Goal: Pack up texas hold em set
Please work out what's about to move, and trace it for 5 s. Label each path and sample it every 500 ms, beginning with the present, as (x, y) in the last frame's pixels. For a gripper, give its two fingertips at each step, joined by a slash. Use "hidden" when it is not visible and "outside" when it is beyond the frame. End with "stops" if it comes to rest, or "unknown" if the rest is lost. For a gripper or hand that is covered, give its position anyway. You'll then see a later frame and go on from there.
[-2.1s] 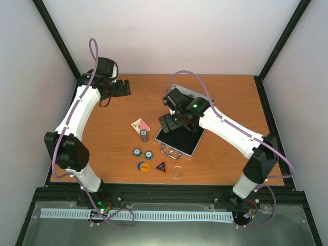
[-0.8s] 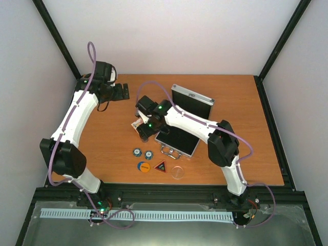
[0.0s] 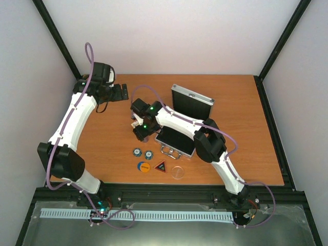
robot's right gripper: (138, 139)/(149, 132) (139, 139)/(149, 132) (139, 138)/(150, 130) (140, 136)/(152, 127) (143, 154)/(154, 145) (143, 157)/(154, 149) (143, 159)/(153, 151) (144, 158)/(154, 151) (144, 158)/(153, 152) stops

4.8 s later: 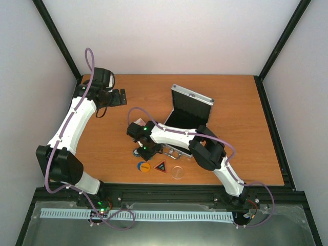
robot's left gripper: (105, 102)/(125, 99) (105, 103)/(125, 100) (105, 103)/(124, 100) (104, 103)/(124, 100) (103, 103)/(123, 100) (111, 104)/(130, 100) (124, 110)/(138, 105) (137, 114)/(148, 107) (150, 115)/(157, 106) (160, 118)/(164, 110) (161, 118)/(165, 111)
robot's right gripper: (145, 159)/(152, 154) (146, 159)/(152, 154) (146, 159)/(152, 154) (149, 158)/(155, 153) (148, 148)/(155, 144) (156, 134)/(163, 131) (160, 123)/(168, 121) (161, 117)/(168, 115) (160, 119)/(167, 115) stops

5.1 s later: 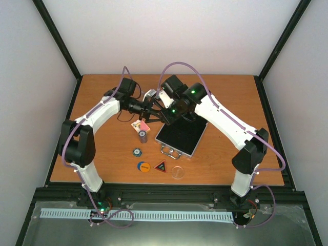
robot's left gripper: (163, 120)/(166, 112) (167, 122)/(170, 115) (170, 126)/(172, 120) (174, 129)/(175, 125) (173, 131)/(174, 126) (172, 130)/(174, 125) (170, 130)/(172, 126) (169, 130)/(171, 126) (170, 129)/(173, 122) (172, 127)/(173, 123) (170, 127)/(173, 119)
robot's right gripper: (162, 121)/(168, 117) (163, 123)/(170, 119) (166, 127)/(172, 122) (167, 131)/(173, 126) (167, 133)/(172, 128) (166, 131)/(172, 126) (166, 132)/(172, 127) (166, 132)/(172, 127) (168, 128)/(174, 123) (168, 128)/(174, 124) (168, 126)/(174, 121)

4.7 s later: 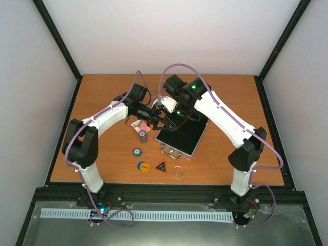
robot's left gripper: (171, 129)/(174, 122) (167, 122)/(170, 114) (165, 111)/(168, 102) (165, 118)/(168, 108) (169, 117)/(171, 109) (173, 121)/(175, 113) (181, 124)/(180, 118) (178, 127)/(178, 121) (177, 129)/(176, 124) stops
robot's right gripper: (169, 128)/(175, 124) (165, 120)/(171, 116) (168, 111)/(174, 107) (170, 112)/(176, 108) (169, 115)/(176, 111) (172, 119)/(178, 115) (170, 124)/(176, 119) (168, 126)/(174, 121) (167, 128)/(173, 123) (170, 129)/(176, 124) (173, 128)/(179, 123)

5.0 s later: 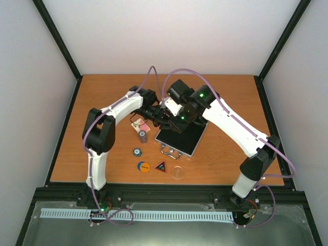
teal poker chip stack: hidden hidden hidden hidden hidden hidden (174, 117) (167, 103) (162, 104) (164, 119) (173, 118)
robot's left gripper: (178, 129)/(177, 124) (178, 129)/(178, 124) (179, 128)/(179, 125) (179, 127)/(179, 126) (180, 126)/(180, 125) (179, 126)/(179, 125) (176, 120)/(176, 119) (167, 104)/(167, 103) (159, 105)/(161, 105) (161, 118)/(163, 119) (172, 118)/(173, 120)
robot's right gripper: (173, 128)/(179, 122) (174, 128)/(180, 122) (175, 128)/(181, 123) (175, 128)/(181, 122) (175, 127)/(186, 117) (172, 120)/(188, 108) (180, 101)/(199, 91) (190, 91)/(212, 82) (199, 93)/(222, 87) (206, 99)/(230, 94) (217, 97)/(242, 95)

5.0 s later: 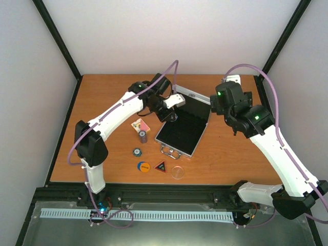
robot's right gripper: (218, 97)/(243, 95) (227, 95)/(252, 95) (230, 96)/(254, 97) (227, 98)/(251, 98) (227, 98)/(250, 98) (217, 105)/(236, 104) (204, 119)/(214, 120) (205, 114)/(214, 117) (205, 113)/(217, 118) (207, 109)/(220, 114) (207, 108)/(220, 113)

